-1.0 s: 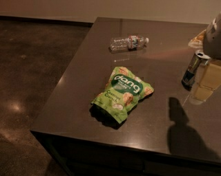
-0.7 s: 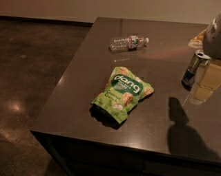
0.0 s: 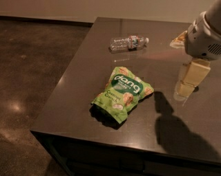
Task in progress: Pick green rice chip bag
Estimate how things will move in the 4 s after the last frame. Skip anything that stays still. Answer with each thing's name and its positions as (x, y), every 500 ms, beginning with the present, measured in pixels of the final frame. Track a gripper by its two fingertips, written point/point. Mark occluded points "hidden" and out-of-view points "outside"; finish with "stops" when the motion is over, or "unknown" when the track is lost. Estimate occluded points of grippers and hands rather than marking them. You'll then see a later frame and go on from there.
green rice chip bag: (121, 94) (121, 94) (121, 94) (121, 94) (121, 94) (122, 92) (124, 88) (127, 81) (129, 70)
robot gripper: (170, 45)/(179, 99) (146, 51)/(157, 101) (129, 58)/(143, 105) (118, 65)/(135, 107) (116, 72)/(130, 105) (115, 76)/(128, 101) (119, 75)/(130, 95) (123, 70)/(132, 87) (127, 57)/(136, 75)

